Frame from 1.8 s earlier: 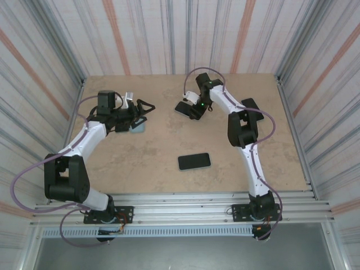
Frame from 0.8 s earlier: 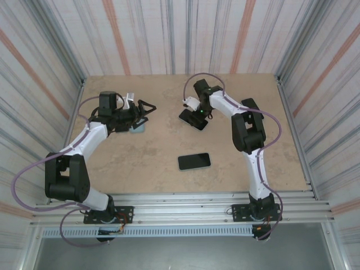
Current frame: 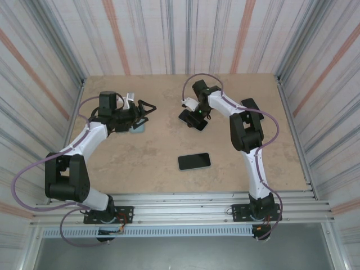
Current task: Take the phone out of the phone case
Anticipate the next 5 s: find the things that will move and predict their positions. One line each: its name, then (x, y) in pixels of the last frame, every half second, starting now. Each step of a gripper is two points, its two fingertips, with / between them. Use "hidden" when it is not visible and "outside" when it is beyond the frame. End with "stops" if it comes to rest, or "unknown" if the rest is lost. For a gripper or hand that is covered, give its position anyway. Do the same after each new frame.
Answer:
black phone with blue edge: (193, 120) (193, 120) (193, 120) (193, 120) (196, 120) (195, 114) (192, 112) (190, 111) (188, 106) (185, 100) (182, 95)
light blue phone case: (193, 120) (193, 120) (193, 120) (193, 120) (196, 120) (195, 114) (192, 112) (190, 111) (188, 107) (185, 101) (182, 95)
robot's left gripper: (148, 119)/(155, 109) (148, 119)/(155, 109) (148, 120)/(156, 109) (149, 120)/(156, 110) (151, 121)/(159, 111) (162, 117)/(171, 109) (176, 110)/(184, 104) (185, 106)/(188, 104) (185, 105)/(187, 104) (179, 100)/(180, 100) (178, 90)/(179, 89)
robot's right gripper: (189, 127)/(198, 116) (192, 128)/(201, 117) (192, 128)/(201, 118) (192, 127)/(199, 118) (193, 126)/(201, 118) (193, 120)/(202, 114) (188, 118)/(198, 113) (186, 117)/(196, 112) (185, 116)/(195, 111) (193, 114)/(204, 110) (193, 114)/(199, 117)

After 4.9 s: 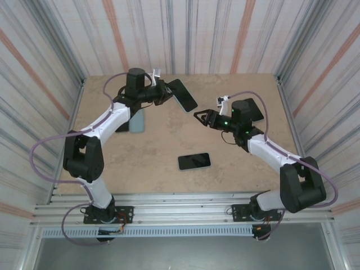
black phone with blue edge: (182, 95) (183, 94) (183, 92) (184, 91) (184, 87) (183, 84) (182, 87) (176, 92) (174, 101) (174, 105) (173, 107)
light blue phone case: (182, 96) (183, 94) (183, 93) (184, 91) (184, 87) (183, 85) (182, 88) (176, 92) (174, 101) (174, 105) (173, 106)
robot's left gripper: (178, 91)/(179, 90) (178, 90)/(178, 89) (180, 89)/(181, 88) (179, 87)/(179, 86) (179, 83)/(179, 82) (177, 80)/(178, 79) (175, 83)/(175, 82) (173, 85)/(173, 86) (172, 97)/(172, 98) (171, 100)/(171, 101) (171, 101)/(171, 103)
robot's right gripper: (194, 115)/(201, 117) (187, 111)/(190, 115) (187, 108)/(188, 110) (187, 107)/(187, 108) (187, 103)/(187, 104) (187, 103)/(187, 103) (192, 108)/(196, 107) (196, 122)/(199, 113) (188, 127)/(188, 119) (185, 128)/(185, 123) (184, 127)/(184, 123)

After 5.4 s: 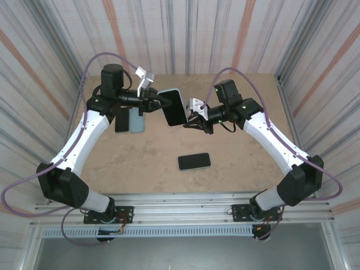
black phone with blue edge: (173, 107) (172, 109) (173, 110) (174, 110) (176, 108) (177, 100) (178, 93) stops
light blue phone case: (173, 107) (172, 108) (173, 110) (174, 110) (176, 108) (177, 100) (178, 93) stops
robot's left gripper: (171, 102)/(171, 103) (170, 104)/(170, 105) (172, 106)/(172, 107) (173, 104)/(173, 105) (173, 104)/(173, 105) (174, 92)/(174, 92) (173, 85)/(174, 84) (173, 85)/(174, 84) (172, 89)/(172, 86) (169, 95)/(171, 86) (166, 110)/(168, 99)
robot's right gripper: (184, 127)/(184, 124) (184, 126)/(184, 124) (184, 122)/(184, 120) (185, 121)/(186, 116) (183, 117)/(184, 111) (183, 111)/(185, 107) (184, 105)/(185, 105) (184, 99)/(184, 100) (182, 100)/(182, 101) (182, 100)/(182, 100) (185, 96)/(185, 97)

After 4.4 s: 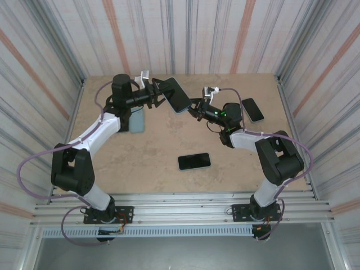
black phone with blue edge: (175, 95) (176, 93) (178, 91) (178, 89) stops
light blue phone case: (175, 96) (176, 94) (178, 92) (178, 90) (178, 90) stops
robot's left gripper: (170, 94)/(172, 85) (164, 107)/(167, 97) (179, 112)/(181, 103) (181, 108)/(182, 100) (182, 107)/(183, 99) (182, 106)/(183, 100) (183, 105)/(182, 98) (184, 106)/(184, 99) stops

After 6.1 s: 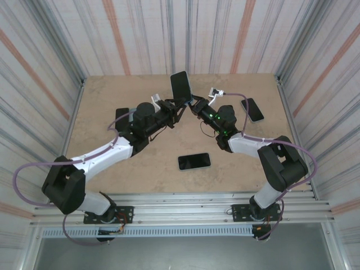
black phone with blue edge: (181, 88) (182, 88) (181, 85) (182, 84) (177, 83) (169, 93) (162, 105) (161, 110) (160, 111) (161, 114) (160, 116)
light blue phone case: (181, 89) (182, 89) (182, 87) (182, 87) (189, 92) (190, 95) (188, 98) (186, 104) (184, 108) (182, 111) (180, 114)
robot's left gripper: (184, 105)/(184, 99) (185, 103)/(185, 97) (182, 95)/(182, 90) (183, 92)/(183, 90) (183, 92)/(183, 91) (165, 99)/(166, 98) (163, 109)/(163, 108) (162, 113)/(162, 112) (161, 116)/(161, 115) (161, 118)/(161, 116) (159, 125)/(161, 121)
robot's right gripper: (185, 95)/(185, 96) (185, 95)/(186, 95) (185, 93)/(185, 93) (185, 94)/(185, 94) (191, 101)/(191, 102) (195, 100)/(195, 101) (191, 106)/(191, 107) (189, 110)/(190, 111) (187, 114)/(188, 115) (186, 118)/(186, 118) (184, 119)/(184, 119)

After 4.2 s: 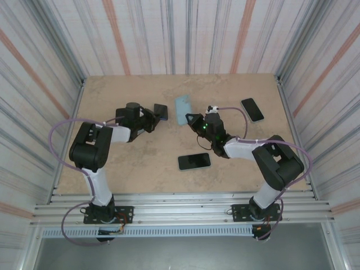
light blue phone case: (183, 110) (182, 113) (178, 115) (178, 116) (176, 115) stops
robot's left gripper: (161, 117)/(161, 116) (160, 121)/(161, 119) (158, 127)/(160, 121) (154, 131)/(156, 124) (153, 127)/(156, 119) (151, 122)/(155, 112) (151, 122)/(156, 110) (152, 122)/(157, 110) (151, 118)/(158, 105) (155, 127)/(163, 115) (160, 137)/(167, 125)
robot's right gripper: (187, 116)/(187, 116) (185, 118)/(186, 119) (182, 119)/(182, 120) (181, 122)/(182, 122) (178, 119)/(179, 119) (176, 120)/(178, 122) (175, 121)/(181, 123) (176, 116)/(184, 118) (177, 112)/(190, 109) (188, 141)/(197, 127) (193, 163)/(195, 145)

